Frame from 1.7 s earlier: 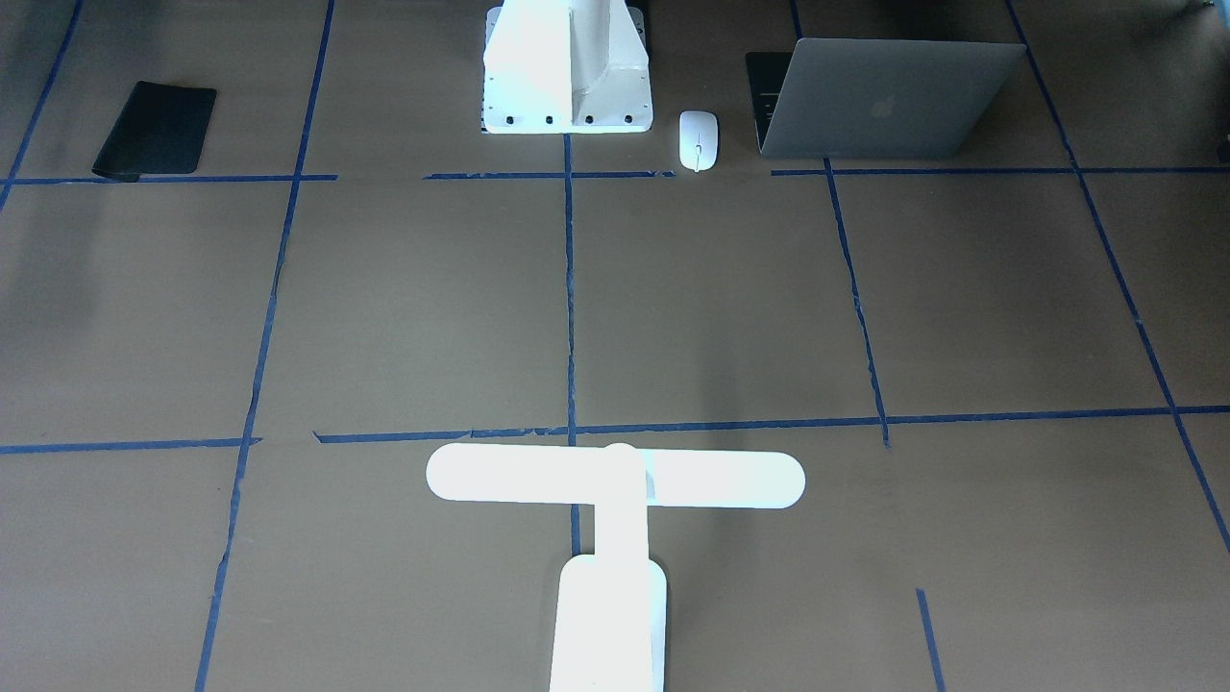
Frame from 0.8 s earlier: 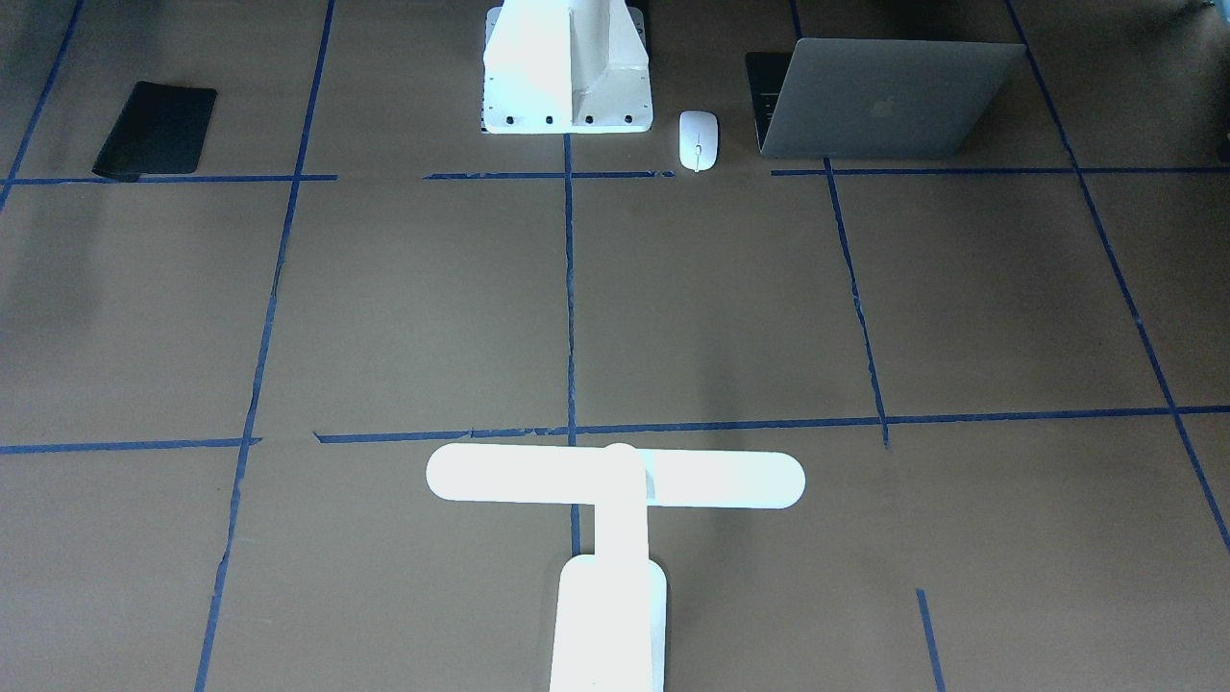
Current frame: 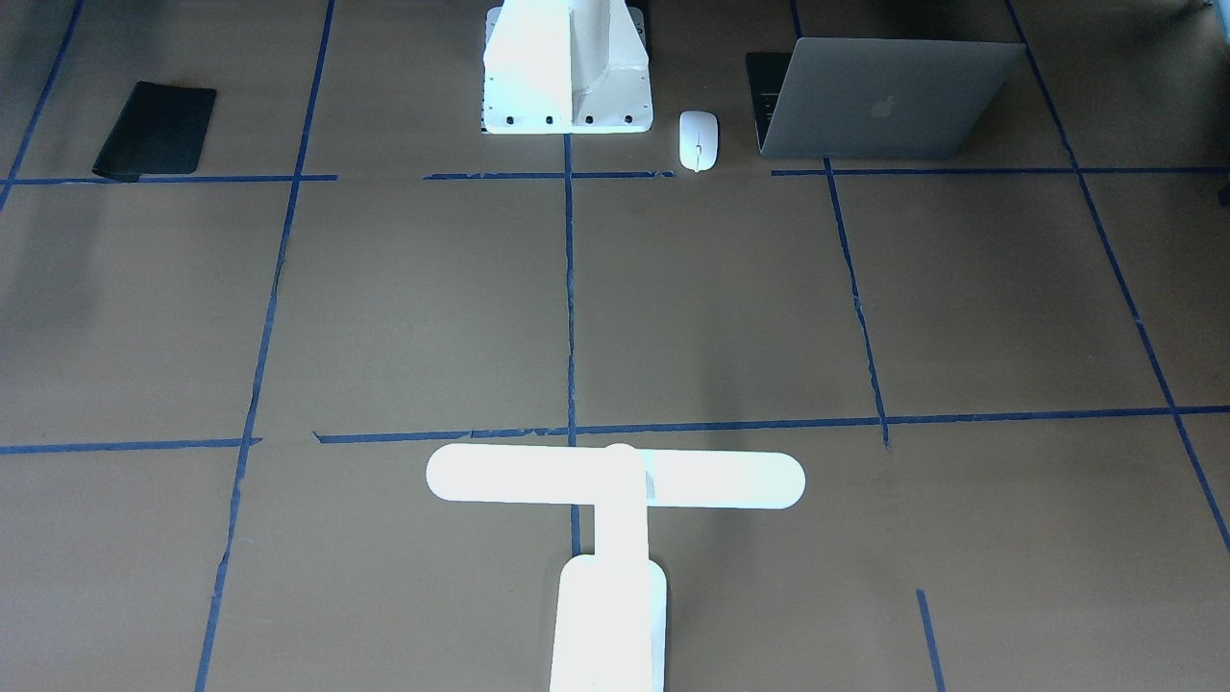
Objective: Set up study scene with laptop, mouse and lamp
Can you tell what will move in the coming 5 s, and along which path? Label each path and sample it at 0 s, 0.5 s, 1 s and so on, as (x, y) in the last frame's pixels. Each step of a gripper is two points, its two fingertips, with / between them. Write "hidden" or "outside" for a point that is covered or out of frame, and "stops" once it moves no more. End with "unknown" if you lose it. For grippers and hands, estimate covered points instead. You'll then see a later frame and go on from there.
grey laptop: (878, 98) (878, 98) (878, 98) (878, 98) (878, 98) (878, 98) (882, 103) (887, 111) (892, 119) (873, 174) (854, 228)
robot's left gripper: outside/(1220, 201) (1172, 246)/(1103, 210) (1050, 230)/(998, 176) (941, 126)/(910, 63) (888, 78)/(873, 15) (880, 84)/(870, 26) (883, 81)/(875, 40) (897, 76)/(896, 73) (913, 85)/(913, 82) (915, 110)/(914, 107) (865, 173)/(864, 170)

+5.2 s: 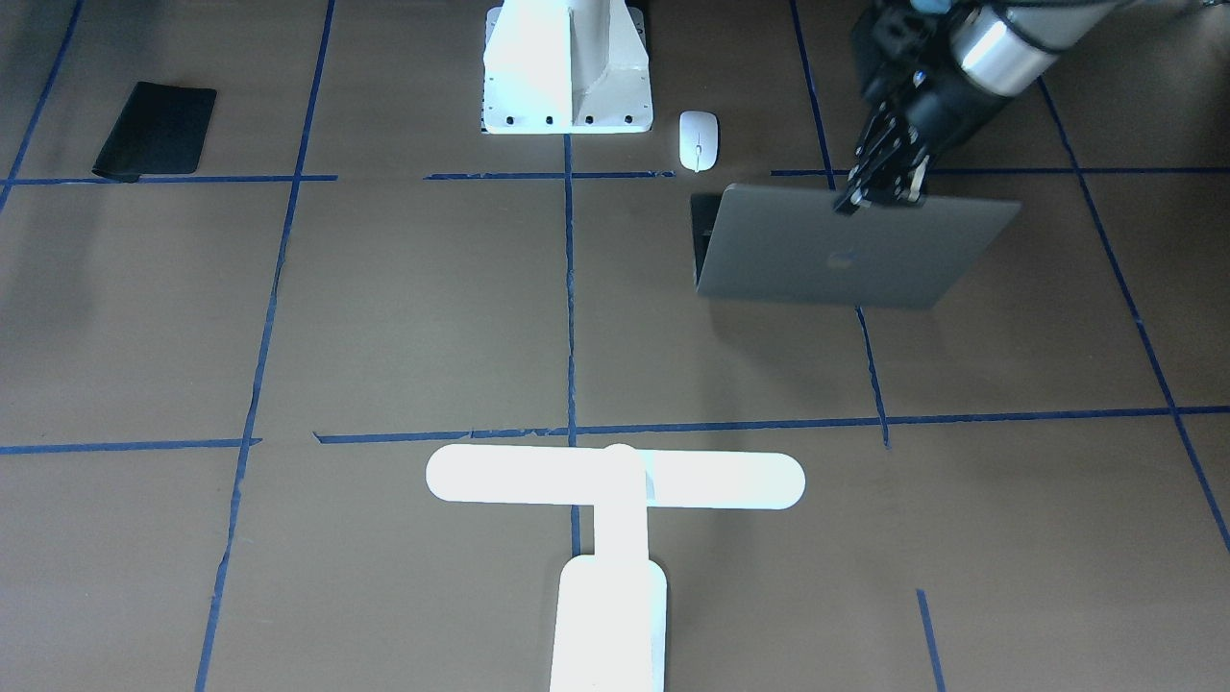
grey laptop: (848, 246) (793, 341) (754, 406) (741, 424) stops
robot's left gripper: (839, 210)/(839, 207) (776, 323)/(776, 319) (732, 420)/(732, 416) (727, 442)/(725, 433) (744, 442)/(726, 376) (842, 341)/(808, 269) (975, 271)/(917, 212) (1110, 225)/(1034, 194) (1144, 221)/(1071, 195) (1167, 247)/(1097, 221) (1171, 245)/(1103, 219)
robot's right gripper: outside outside outside outside outside outside outside outside (70, 172)/(3, 184) (104, 161)/(45, 171) (100, 157)/(44, 166)

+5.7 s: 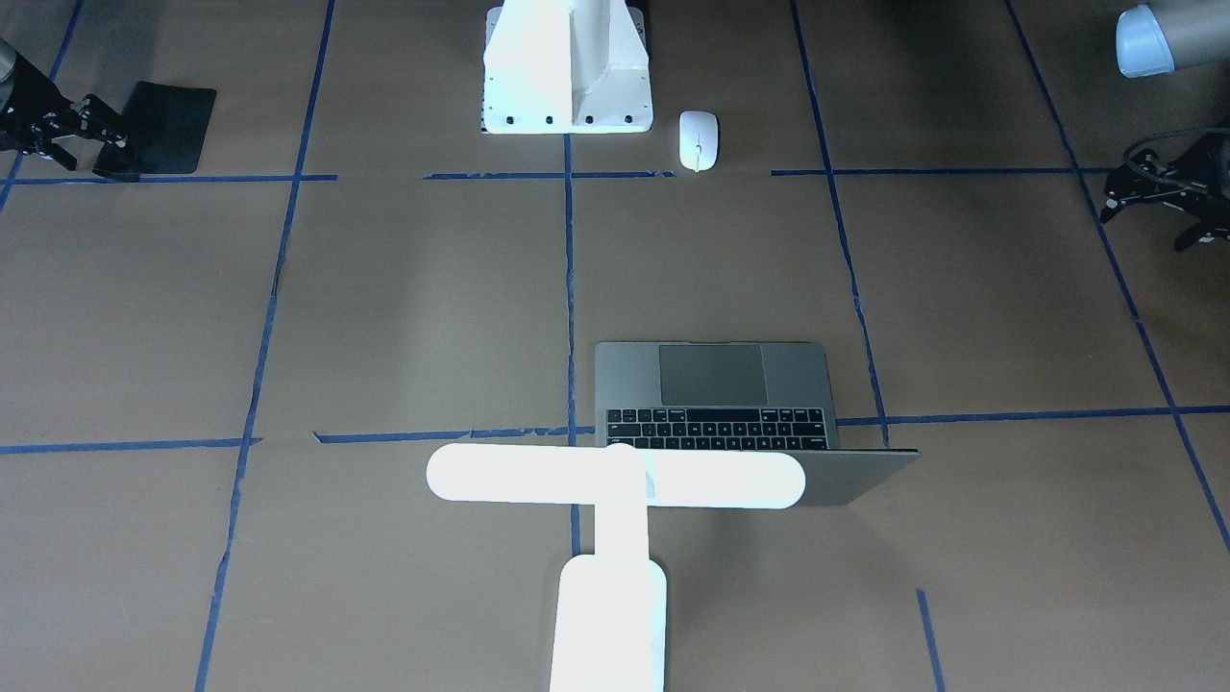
black mouse pad: (158, 131) (163, 128) (170, 127) (200, 153) (259, 203) (354, 275) (459, 330) (495, 360) (497, 378) (500, 396) (500, 396)
robot's left gripper: (1171, 245)/(1103, 219) (1171, 245)/(1103, 219) (1171, 245)/(1103, 219) (1171, 245)/(1103, 219) (1170, 245)/(1102, 219) (1170, 245)/(1102, 220) (1169, 246)/(1101, 222) (1169, 246)/(1101, 222) (1169, 246)/(1101, 222) (1164, 249)/(1094, 226) (1102, 246)/(1032, 224)
robot's right gripper: (131, 156)/(77, 166) (131, 156)/(99, 163) (125, 158)/(124, 158) (155, 168)/(154, 169) (208, 225)/(207, 226) (309, 295)/(309, 295) (423, 347)/(422, 347) (468, 397)/(467, 397) (460, 423)/(458, 423) (453, 428)/(419, 424) (389, 398)/(312, 399)

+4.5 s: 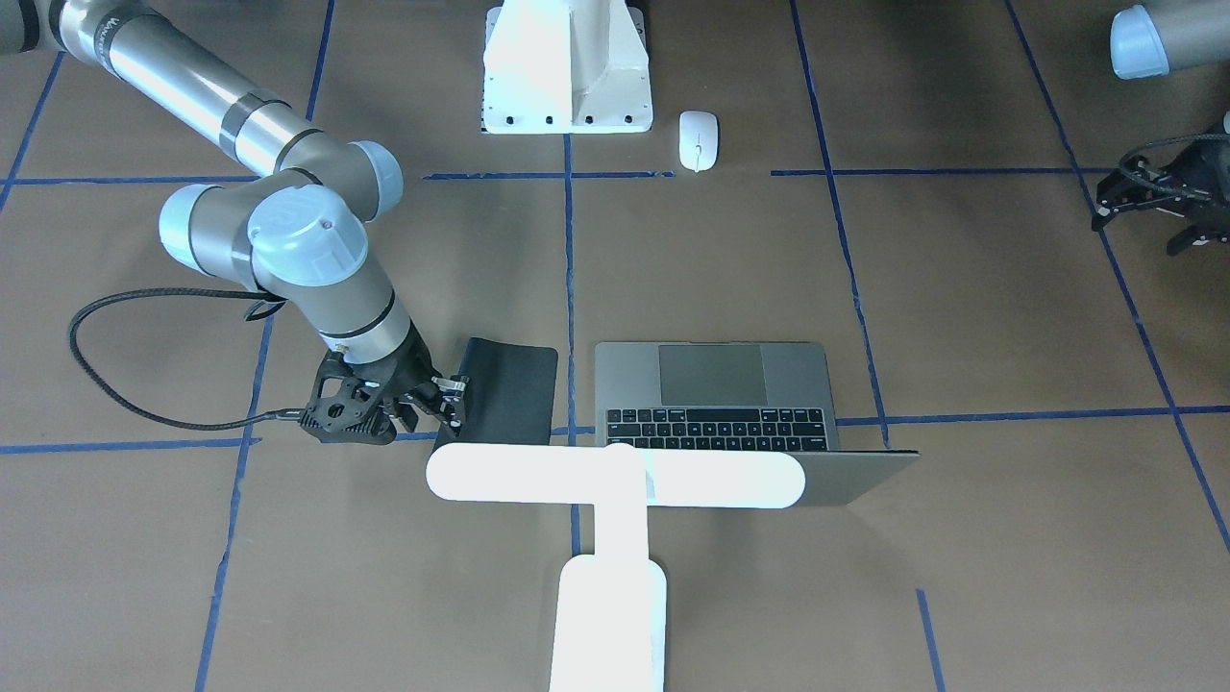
white computer mouse: (698, 140) (698, 140) (698, 140) (698, 140) (698, 140) (698, 140) (698, 140) (698, 140) (698, 140) (677, 147) (639, 172)
robot's left gripper: (1164, 249)/(1094, 226) (1102, 246)/(1032, 224) (970, 204)/(904, 189) (861, 165)/(800, 158) (759, 127)/(703, 120) (717, 127)/(662, 123) (723, 139)/(668, 138) (720, 139)/(668, 138) (714, 142)/(678, 142) (705, 142)/(668, 141) (660, 167)/(620, 165)
robot's right gripper: (453, 428)/(419, 424) (389, 398)/(312, 399) (194, 331)/(104, 347) outside outside outside stops

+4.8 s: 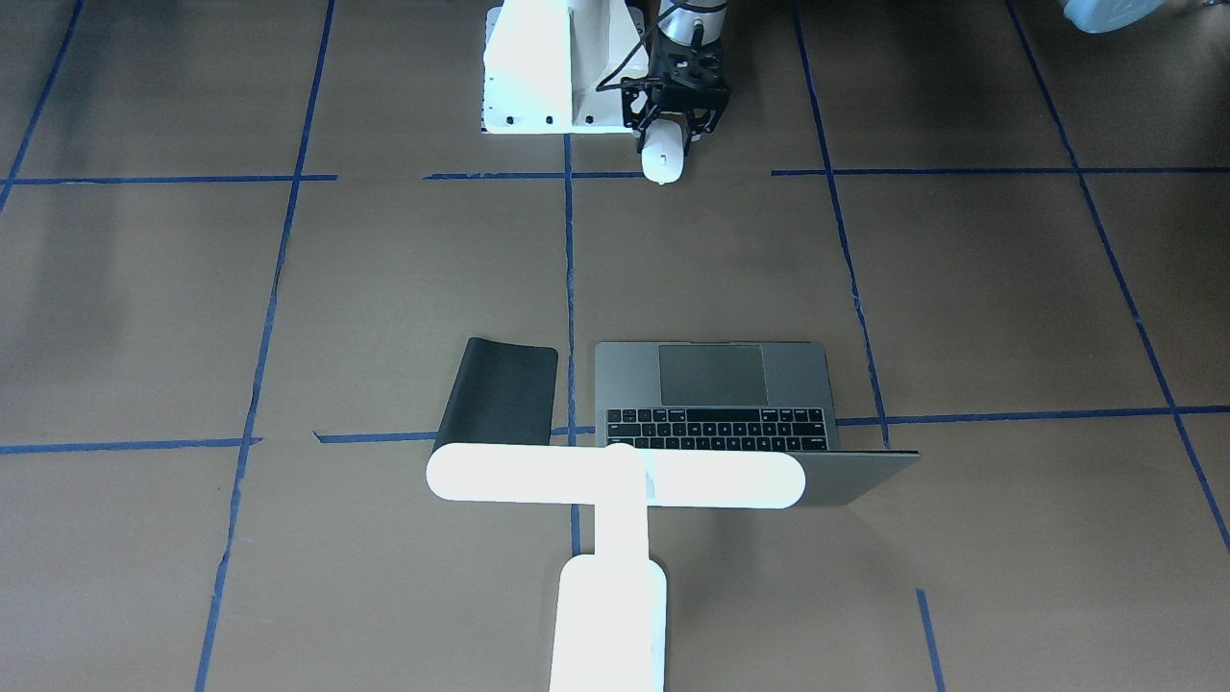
white computer mouse: (663, 152) (592, 211) (542, 292) (491, 373) (476, 401) stops
robot's left gripper: (680, 154)/(641, 152) (609, 215)/(567, 215) (526, 316)/(480, 320) (495, 387)/(448, 393) (513, 393)/(440, 399) (556, 370)/(484, 371) (686, 291)/(617, 284) (855, 244)/(783, 224) (1085, 234)/(1008, 213) outside/(1195, 177) outside

